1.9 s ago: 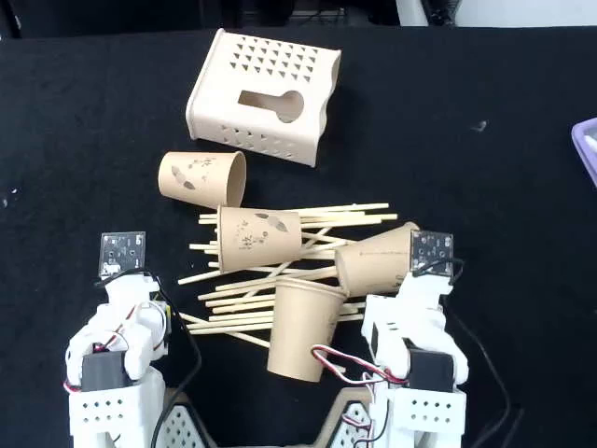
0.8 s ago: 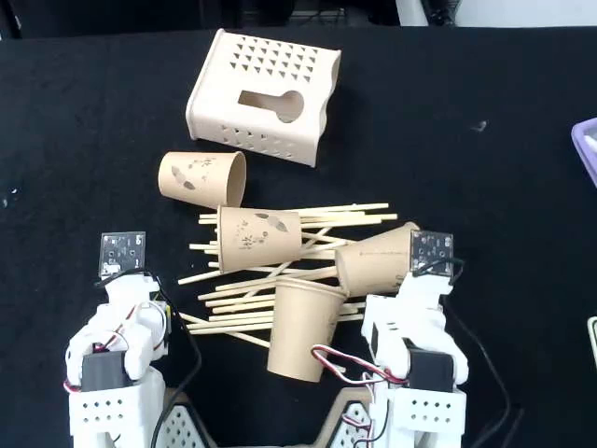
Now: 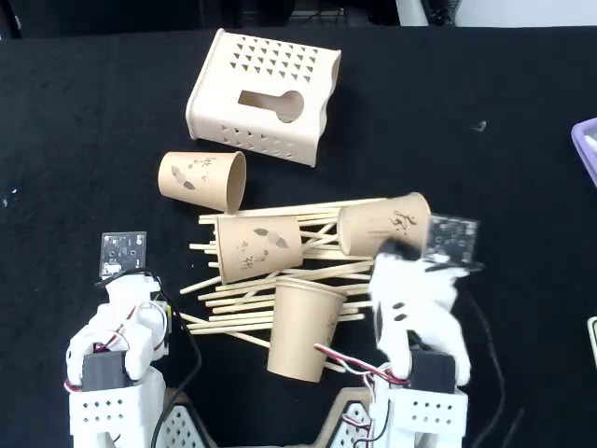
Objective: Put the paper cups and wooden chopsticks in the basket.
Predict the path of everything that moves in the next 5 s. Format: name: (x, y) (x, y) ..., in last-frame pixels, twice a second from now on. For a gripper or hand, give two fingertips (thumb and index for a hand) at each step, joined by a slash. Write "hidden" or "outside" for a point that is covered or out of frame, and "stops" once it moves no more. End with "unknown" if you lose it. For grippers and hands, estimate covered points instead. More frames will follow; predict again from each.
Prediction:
beige plastic basket: (265, 98) (265, 98) (265, 98) (265, 98) (265, 98) (267, 98) (277, 98) (290, 99) (298, 99) (301, 98) (323, 92)
brown paper cup: (385, 225) (385, 238) (384, 246) stops
left gripper: (145, 310)/(159, 308) (123, 303)/(140, 303) (79, 255)/(115, 250) (49, 171)/(110, 158) (108, 122)/(159, 112) (155, 98)/(194, 88) (180, 105)/(213, 97) (200, 121)/(229, 117) (213, 130)/(239, 129) stops
right gripper: (386, 243)/(412, 250) (407, 205)/(458, 202) (402, 165)/(465, 154) (364, 146)/(417, 140) (343, 149)/(387, 154) (337, 144)/(380, 155) (339, 138)/(380, 147) (340, 127)/(380, 133) (340, 110)/(378, 113) (337, 94)/(369, 96) (356, 80)/(376, 81)
hand on the left: outside outside outside outside (11, 436)/(68, 429) (44, 427)/(99, 420) outside outside outside outside outside
hand on the right: outside outside outside outside outside outside outside outside (410, 442)/(385, 439) (407, 433)/(356, 432) outside

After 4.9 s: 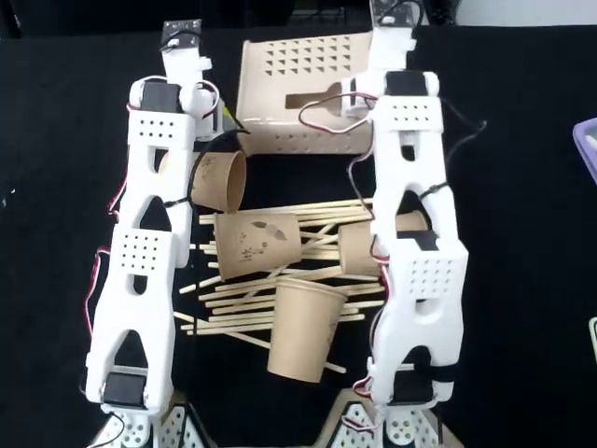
beige plastic basket: (309, 95) (378, 79) (338, 98) (332, 101) (332, 101) (332, 101) (332, 98) (331, 94) (328, 94) (327, 94) (307, 107)
left gripper: (212, 129)/(238, 128) (197, 127)/(226, 126) (165, 112)/(196, 108) (165, 112)/(196, 108) (172, 96)/(205, 91) (176, 90)/(212, 85) (175, 95)/(212, 91) (178, 78)/(214, 70) (195, 36)/(232, 18) (185, 37)/(219, 18) (182, 75)/(215, 59)
right gripper: (354, 84)/(375, 86) (362, 63)/(381, 63) (324, 89)/(342, 82) (322, 61)/(356, 51) (351, 66)/(385, 64) (365, 76)/(397, 77) (362, 87)/(386, 85) (362, 88)/(382, 84) (360, 88)/(378, 82) (358, 88)/(377, 82) (338, 96)/(357, 90)

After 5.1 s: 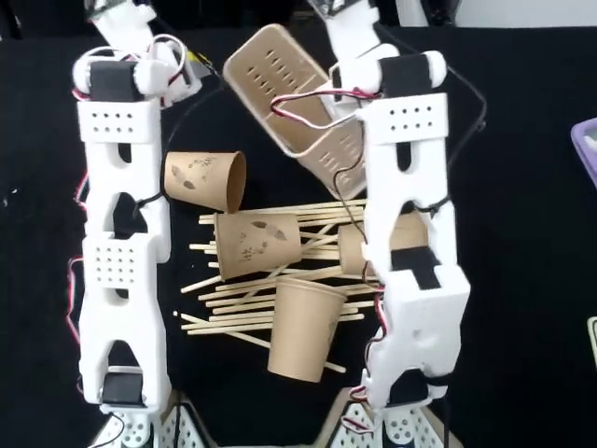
beige plastic basket: (302, 110) (295, 115) (291, 117) (292, 116) (288, 116) (283, 116) (272, 108) (267, 118) (274, 133) (279, 140) (277, 140)
brown paper cup: (304, 329) (329, 335) (346, 339) stops
left gripper: (182, 84)/(215, 68) (185, 86)/(220, 77) (189, 86)/(225, 81) (193, 81)/(229, 76) (202, 90)/(232, 85) (211, 99)/(235, 95) (206, 97)/(225, 93) (197, 110)/(214, 106) (196, 114)/(216, 109) (197, 106)/(221, 100) (197, 105)/(221, 99)
right gripper: (333, 98)/(352, 91) (321, 104)/(340, 97) (314, 107)/(333, 100) (314, 107)/(333, 100) (310, 108)/(329, 100) (306, 108)/(324, 101) (305, 99)/(324, 94) (306, 98)/(326, 94) (318, 89)/(344, 86) (333, 76)/(367, 74) (328, 101)/(366, 99)

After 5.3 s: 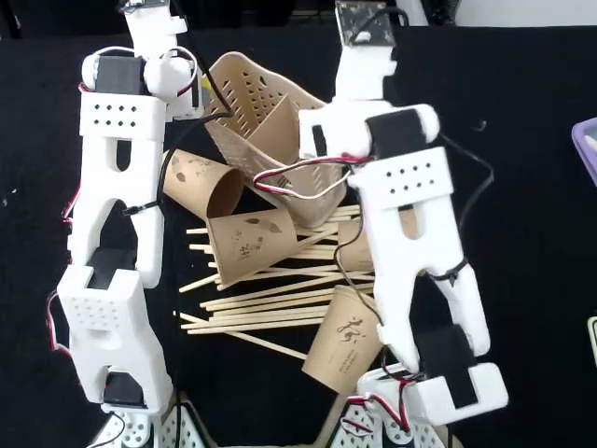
beige plastic basket: (277, 140) (275, 131) (272, 123) (270, 118) (266, 128) (264, 133) (267, 133) (269, 133) (271, 133) (276, 136) (280, 140)
brown paper cup: (201, 186) (202, 184) (202, 182) (201, 183) (192, 191) (186, 196) (185, 197) (185, 197) (185, 197) (181, 201) (178, 205)
brown paper cup: (251, 245) (251, 242) (250, 239) (248, 236) (235, 233) (227, 231) (226, 231) (226, 231) (226, 231) (223, 236) (221, 242)
left gripper: (197, 105)/(221, 99) (198, 105)/(222, 100) (199, 105)/(223, 100) (200, 109)/(223, 105) (196, 127)/(217, 123) (191, 122)/(218, 116) (191, 100)/(224, 93) (199, 107)/(226, 101) (207, 114)/(227, 109) (204, 112)/(229, 107) (201, 111)/(231, 105)
right gripper: (312, 140)/(349, 138) (318, 130)/(349, 128) (324, 120)/(349, 117) (328, 111)/(348, 108) (325, 106)/(343, 104) (326, 103)/(342, 101) (330, 102)/(346, 100) (333, 100)/(349, 99) (336, 99)/(353, 97) (340, 102)/(357, 100) (344, 105)/(362, 102)

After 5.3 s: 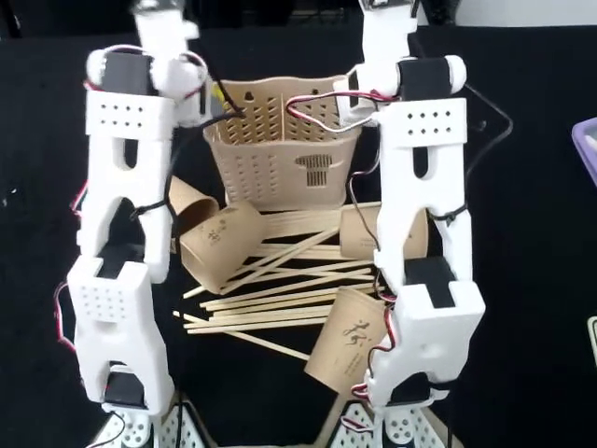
left gripper: (200, 110)/(232, 104) (193, 105)/(227, 99) (186, 100)/(221, 94) (173, 79)/(211, 70) (101, 100)/(146, 87) (121, 208)/(160, 203) (143, 244)/(176, 237) (147, 251)/(179, 244) stops
right gripper: (347, 106)/(365, 104) (348, 100)/(371, 97) (350, 93)/(377, 91) (357, 80)/(392, 77) (407, 110)/(448, 105) (394, 207)/(431, 201) (393, 231)/(429, 229) (392, 236)/(428, 234) (392, 225)/(427, 225) (392, 206)/(426, 210) (388, 209)/(422, 211)

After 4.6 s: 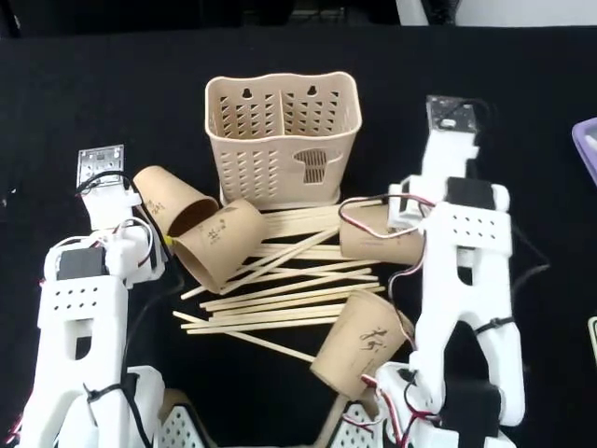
brown paper cup: (384, 231) (373, 229) (362, 227) (380, 234) (396, 230) (396, 230) (396, 230) (431, 204) (466, 178) (491, 137) (391, 86)
brown paper cup: (175, 207) (170, 205) (164, 203) (163, 203) (162, 203) (162, 203) (162, 203) (162, 206) stops
brown paper cup: (219, 245) (217, 238) (214, 232) (214, 231) (214, 231) (214, 231) (214, 231) (218, 246) (223, 262) (224, 269) (226, 272)
left gripper: (147, 251)/(179, 244) (143, 251)/(174, 242) (138, 250)/(168, 240) stops
right gripper: (392, 203)/(426, 207) (388, 211)/(420, 212) (383, 219)/(414, 217) (388, 230)/(423, 227) (406, 240)/(441, 234) (399, 241)/(432, 249) (397, 241)/(422, 247) (421, 222)/(442, 225) (445, 203)/(463, 204) (470, 168)/(487, 168) (389, 108)/(405, 98)

